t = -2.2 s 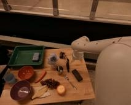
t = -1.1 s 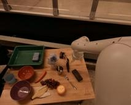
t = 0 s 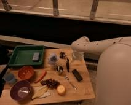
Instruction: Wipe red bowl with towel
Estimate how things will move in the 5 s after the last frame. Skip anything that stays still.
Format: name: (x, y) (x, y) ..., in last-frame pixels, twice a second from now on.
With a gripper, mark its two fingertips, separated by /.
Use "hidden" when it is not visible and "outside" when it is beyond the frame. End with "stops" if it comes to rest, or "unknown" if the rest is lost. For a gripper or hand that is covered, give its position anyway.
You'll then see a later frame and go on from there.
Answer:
light blue towel: (53, 59) (53, 59) (53, 59) (53, 59) (53, 59) (53, 59) (53, 59) (53, 60) (53, 60) (46, 59) (34, 59)
robot's right gripper: (71, 63)/(82, 61) (65, 61)/(76, 57) (54, 62)/(65, 57) (47, 66)/(58, 59) (47, 64)/(57, 57) (45, 62)/(56, 56) (45, 61)/(55, 55) (48, 60)/(54, 57) (51, 58)/(52, 58) (48, 55)/(49, 55) (37, 55)/(37, 55)

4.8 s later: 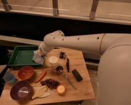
light blue towel: (38, 58) (28, 60) (21, 67) (20, 68) (23, 72) (24, 73) (25, 73) (26, 73) (26, 74) (26, 74) (24, 74)
robot's right gripper: (41, 54)/(42, 54) (29, 57)/(30, 57) (20, 64)/(21, 64) (20, 64)/(21, 64) (23, 68)/(23, 68) (23, 69)/(24, 68) (26, 69)/(26, 69) (26, 70)/(27, 69) (28, 72)/(28, 71) (26, 70)/(27, 70) (20, 73)/(21, 73)

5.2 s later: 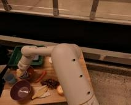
light blue towel: (24, 75) (26, 74) (26, 73) (24, 74) (24, 75) (26, 74) (25, 74) (24, 74) (25, 74) stops
robot's right gripper: (19, 76)/(20, 76) (26, 74)/(26, 73) (26, 69)/(27, 68) (19, 74)/(20, 74) (21, 79)/(21, 79) (30, 73)/(30, 72) (25, 71)/(26, 70) (21, 75)/(22, 74) (29, 75)/(29, 74) (28, 70)/(29, 69) (21, 72)/(22, 72)

